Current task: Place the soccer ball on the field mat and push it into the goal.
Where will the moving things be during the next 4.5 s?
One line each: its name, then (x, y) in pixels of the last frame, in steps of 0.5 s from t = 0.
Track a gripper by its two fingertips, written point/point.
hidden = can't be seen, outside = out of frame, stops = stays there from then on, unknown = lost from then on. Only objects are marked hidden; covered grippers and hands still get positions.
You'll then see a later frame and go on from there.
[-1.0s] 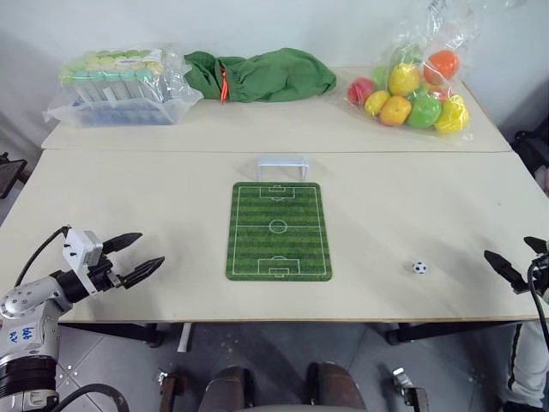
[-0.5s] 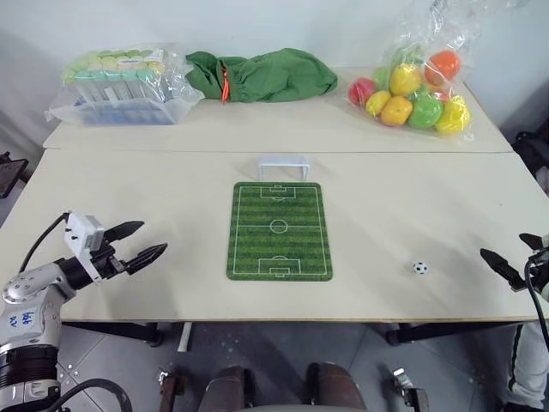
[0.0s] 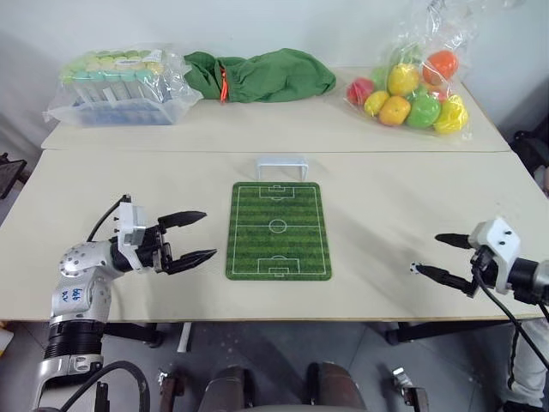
small black and white soccer ball: (417, 268) (415, 267) (411, 261) (360, 262) (298, 266) (274, 267) (277, 265) (279, 264) (278, 248) (275, 208)
left gripper: (207, 214)/(217, 250) (211, 215)/(221, 251) (209, 219)/(220, 254) (199, 230)/(210, 267) (187, 242)/(198, 279) (182, 246)/(193, 284) (183, 243)/(194, 282) (183, 242)/(195, 280) (183, 237)/(194, 275) (178, 221)/(192, 259)
right gripper: (415, 267)/(434, 237) (407, 277)/(422, 246) (402, 266)/(407, 254) (352, 268)/(355, 255) (292, 273)/(292, 259) (269, 277)/(267, 258) (269, 279)/(266, 253) (267, 279)/(266, 260) (271, 255)/(270, 247) (282, 183)/(282, 179)

